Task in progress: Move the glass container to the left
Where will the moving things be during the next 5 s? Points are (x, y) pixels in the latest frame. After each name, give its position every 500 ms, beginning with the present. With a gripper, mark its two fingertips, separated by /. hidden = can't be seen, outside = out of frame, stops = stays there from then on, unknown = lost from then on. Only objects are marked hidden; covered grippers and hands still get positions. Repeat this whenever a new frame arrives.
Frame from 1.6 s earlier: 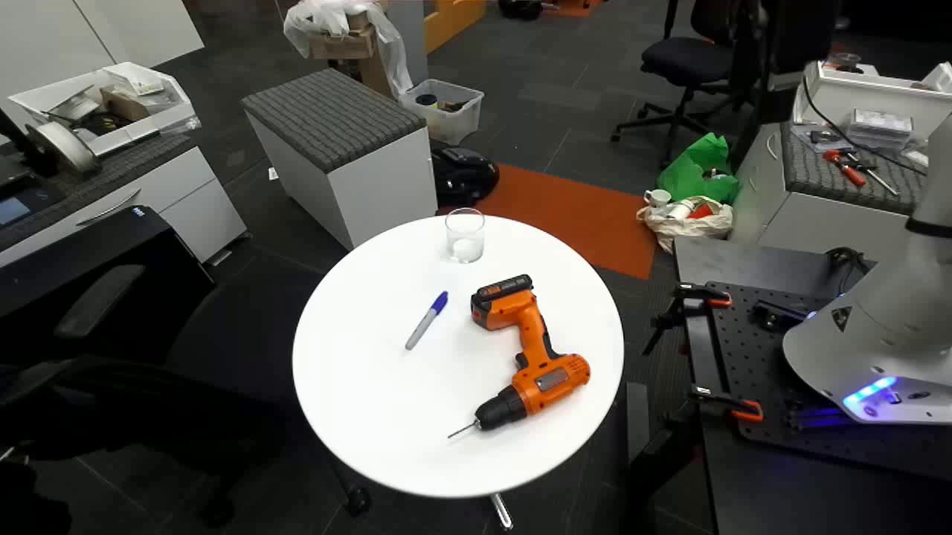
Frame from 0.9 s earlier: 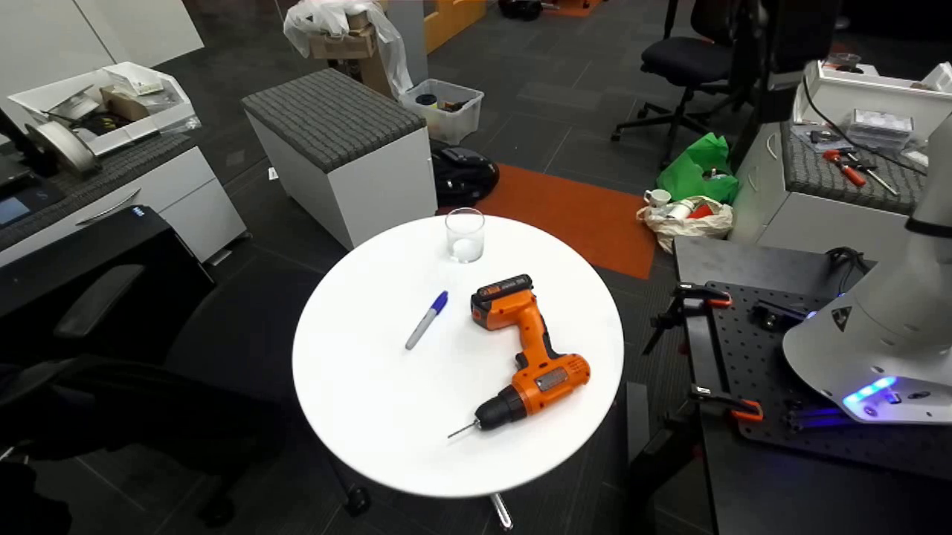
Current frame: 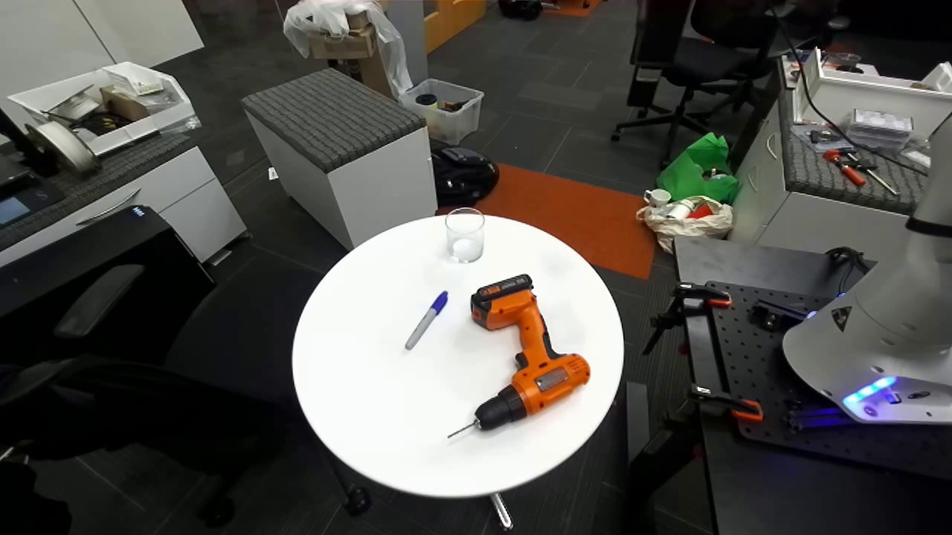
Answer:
gripper: (640, 67)/(639, 104) (556, 71)/(544, 111) (526, 77)/(509, 114) (513, 82)/(493, 116) (498, 110)/(480, 143) (487, 138)/(473, 168) (485, 154)/(471, 184) (480, 175)/(468, 207) (476, 174)/(464, 206) (469, 180)/(456, 211) (467, 198)/(457, 229)

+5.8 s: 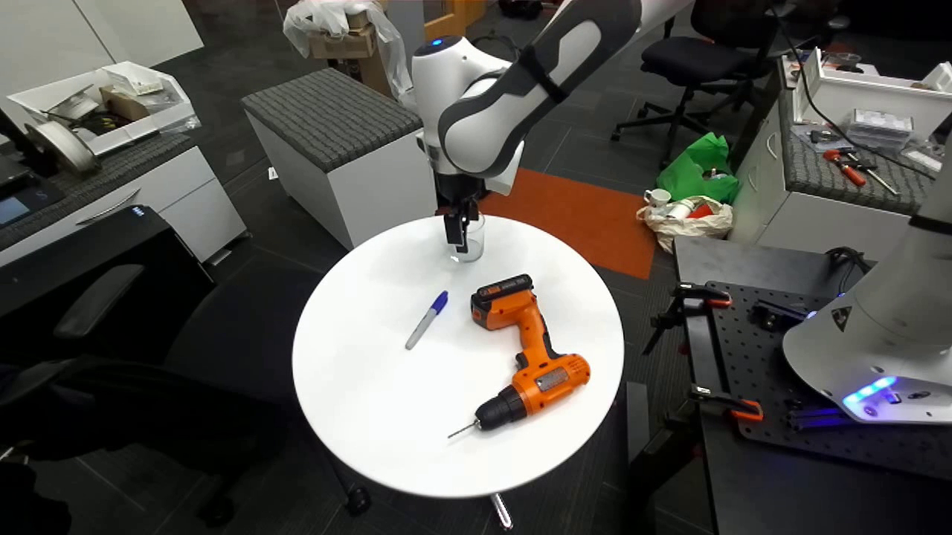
clear glass cup: (466, 235) (466, 235) (466, 235) (453, 235) (445, 239) (432, 245) (418, 253) (405, 265) (397, 280) (388, 287) (384, 291)
gripper: (474, 221)/(464, 251) (467, 226)/(457, 252) (455, 229)/(447, 252) (446, 244)/(444, 250) (443, 249)/(442, 251) (432, 258)/(431, 260) (417, 268)/(417, 270) (406, 279)/(406, 281) (399, 292)/(399, 294) (392, 301)/(393, 302) (387, 300)/(393, 316)

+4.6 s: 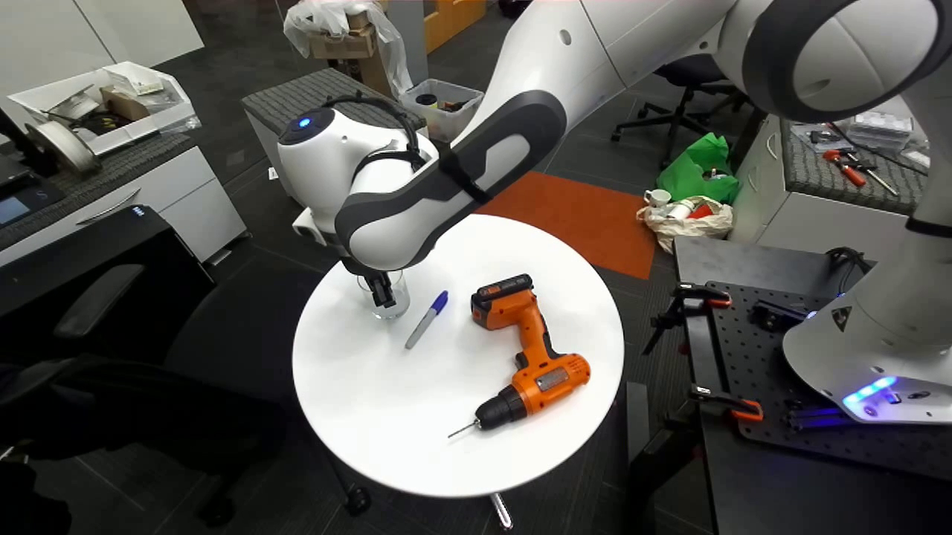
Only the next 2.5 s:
gripper: (390, 302)/(391, 304) (387, 299)/(394, 319) (380, 284)/(394, 321) (374, 275)/(387, 314) (369, 253)/(379, 297) (366, 208)/(365, 258)

